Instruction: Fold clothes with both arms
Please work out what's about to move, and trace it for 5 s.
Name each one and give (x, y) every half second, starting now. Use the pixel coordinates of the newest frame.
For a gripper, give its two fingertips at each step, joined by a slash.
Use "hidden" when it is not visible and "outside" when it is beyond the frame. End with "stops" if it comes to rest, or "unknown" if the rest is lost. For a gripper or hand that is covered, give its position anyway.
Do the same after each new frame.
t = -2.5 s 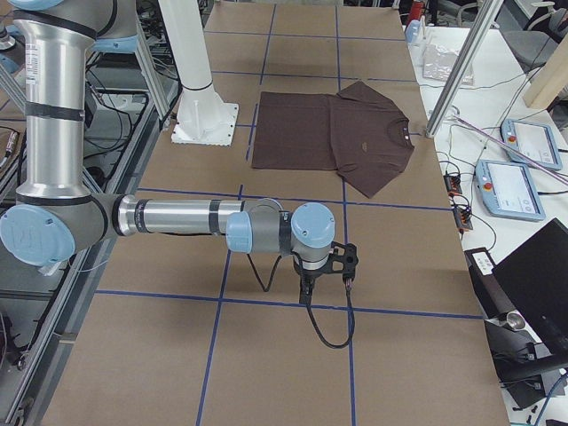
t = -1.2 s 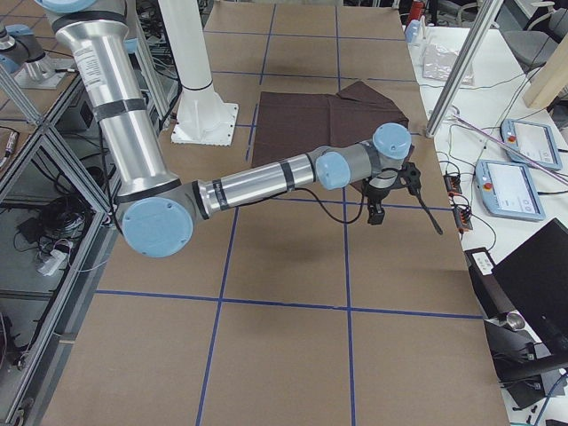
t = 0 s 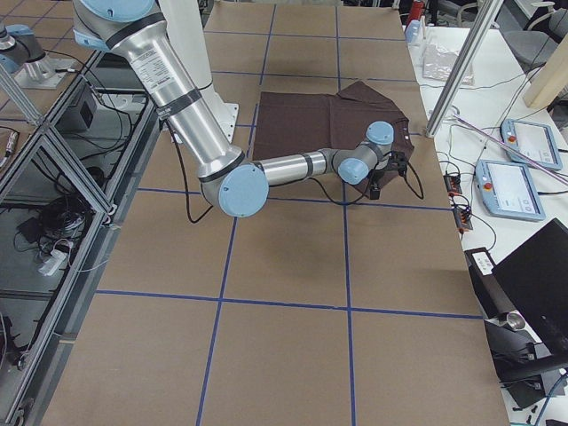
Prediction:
robot's left gripper: outside/(342, 1) outside/(342, 1) outside/(342, 1) outside/(342, 1) outside/(342, 1) outside/(342, 1) outside/(342, 1) outside/(344, 0) (363, 9)/(361, 15) (362, 53)/(364, 61) (360, 76)/(363, 84)
robot's right gripper: (369, 180)/(372, 199) (368, 181)/(371, 199) (369, 184)/(371, 201) (368, 188)/(370, 200) (369, 188)/(370, 193) (375, 174)/(375, 174) (376, 138)/(376, 138) (364, 134)/(365, 135) (365, 127)/(367, 140) (360, 134)/(359, 151) (356, 140)/(356, 158)

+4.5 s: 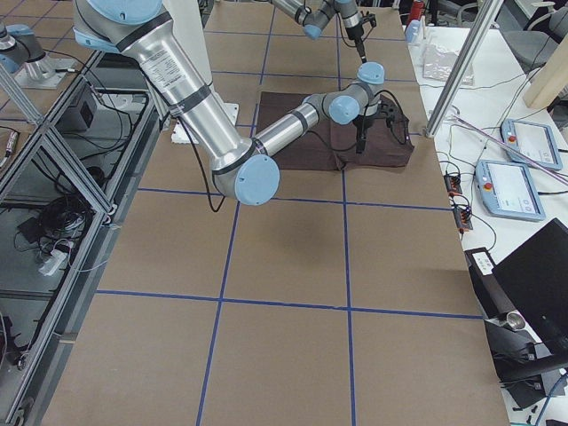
robot's left gripper: (362, 55)/(364, 62) (360, 76)/(363, 85) (357, 79)/(360, 88) (357, 81)/(360, 88) (359, 83)/(360, 88) (360, 85)/(360, 86) (365, 86)/(365, 86) (362, 109)/(362, 110) (354, 111)/(358, 116) (335, 88)/(335, 96) (315, 71)/(312, 78)
robot's right gripper: (360, 135)/(359, 152) (356, 140)/(355, 158) (356, 140)/(356, 158) (356, 139)/(355, 157) (355, 141)/(354, 159) (354, 144)/(353, 161) (354, 145)/(353, 163) (354, 146)/(354, 164) (354, 145)/(353, 163) (326, 141)/(324, 159) (286, 144)/(283, 162)

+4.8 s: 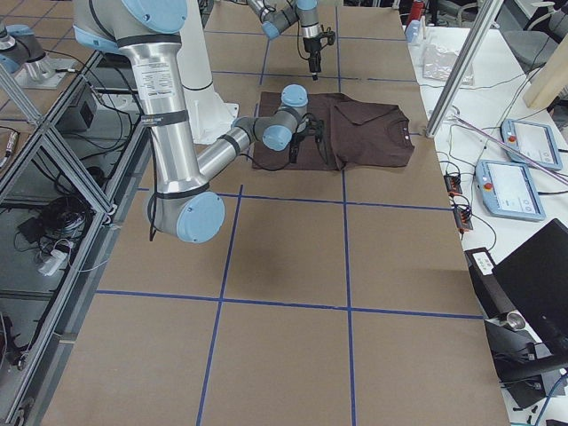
robot's left gripper: (321, 75)/(318, 82) (309, 68)/(307, 75) (305, 69)/(304, 76) (305, 69)/(304, 76) (305, 69)/(304, 76) (304, 69)/(304, 76) (304, 69)/(304, 76) (298, 74)/(299, 80) (272, 84)/(276, 92) (261, 88)/(266, 96) (260, 89)/(265, 97)
robot's right gripper: (303, 143)/(300, 161) (271, 146)/(268, 164) (261, 156)/(257, 173) (256, 156)/(253, 173) (253, 157)/(251, 174) (253, 163)/(251, 171) (253, 166)/(253, 166) (253, 161)/(253, 162) (253, 156)/(253, 156) stops

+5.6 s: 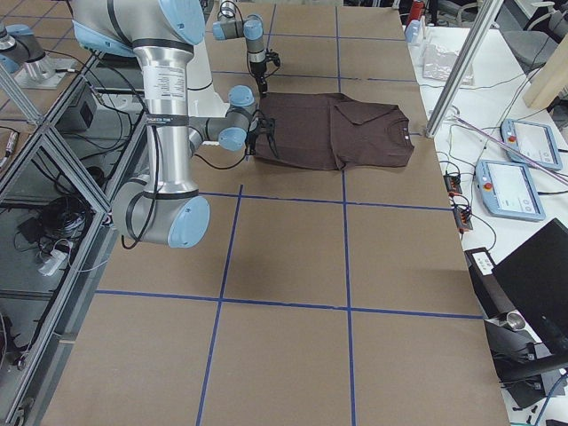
dark brown T-shirt: (330, 132) (323, 132) (315, 131) (308, 130) (314, 131) (323, 131) (333, 131) (341, 131) stops
robot's left gripper: (261, 91)/(265, 98) (263, 95)/(263, 95) (262, 90)/(262, 90) (243, 74)/(243, 75) (247, 69)/(247, 70) (286, 65)/(286, 65) (333, 68)/(333, 68) (353, 80)/(353, 80) (359, 87)/(360, 87) stops
robot's right gripper: (253, 153)/(253, 154) (253, 153)/(253, 154) (250, 151)/(250, 151) (230, 140)/(230, 140) (252, 134)/(251, 134) (300, 138)/(300, 139) (347, 149)/(346, 149) (366, 155)/(366, 155) (373, 154)/(373, 155) (378, 158)/(378, 158) (380, 155)/(379, 155)

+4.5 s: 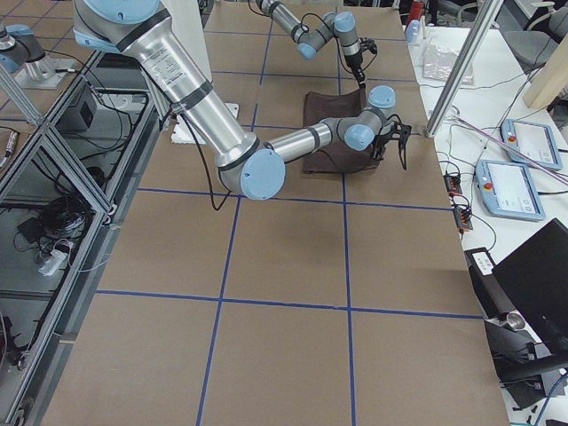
dark brown T-shirt: (343, 133) (343, 134) (343, 135) (343, 135) (343, 135) (343, 135) (336, 138) (311, 149) (286, 161) (280, 163) (280, 163)
robot's left gripper: (361, 87)/(361, 87) (363, 87)/(363, 88) (363, 86)/(366, 90) (361, 81)/(368, 90) (361, 81)/(367, 90) (361, 81)/(367, 90) (361, 81)/(367, 89) (360, 81)/(367, 89) (358, 82)/(365, 89) (327, 93)/(335, 99) (283, 108)/(292, 115)
robot's right gripper: (378, 158)/(378, 159) (380, 154)/(379, 155) (379, 151)/(377, 157) (354, 144)/(349, 162) (319, 155)/(314, 173) (310, 160)/(306, 176) (306, 168)/(306, 169) (270, 175)/(269, 176) (219, 168)/(218, 170) (244, 143)/(238, 159) (279, 132)/(271, 153)

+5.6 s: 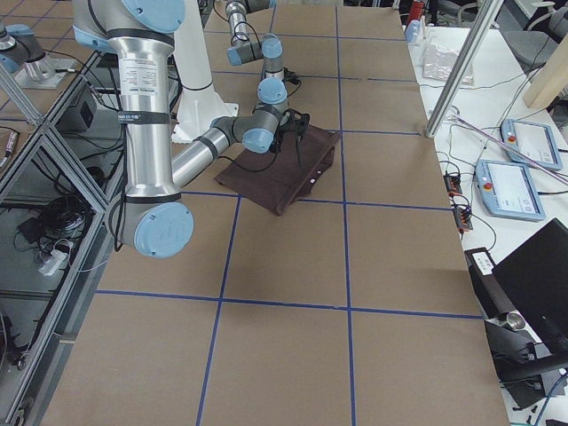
dark brown T-shirt: (280, 163) (284, 159) (293, 153) (312, 143) (331, 134) stops
robot's left gripper: (276, 115)/(282, 120) (283, 117)/(283, 117) (303, 106)/(303, 106) (337, 97)/(337, 97) (368, 104)/(368, 105) (376, 105)/(378, 107) (380, 89)/(384, 98) (359, 71)/(362, 80) (343, 70)/(345, 78) stops
robot's right gripper: (286, 130)/(279, 150) (288, 133)/(280, 153) (288, 135)/(280, 155) (290, 140)/(281, 160) (291, 140)/(282, 159) (292, 138)/(284, 158) (297, 139)/(292, 158) (297, 131)/(295, 146) (284, 136)/(283, 148) (279, 142)/(278, 154) (279, 147)/(278, 158)

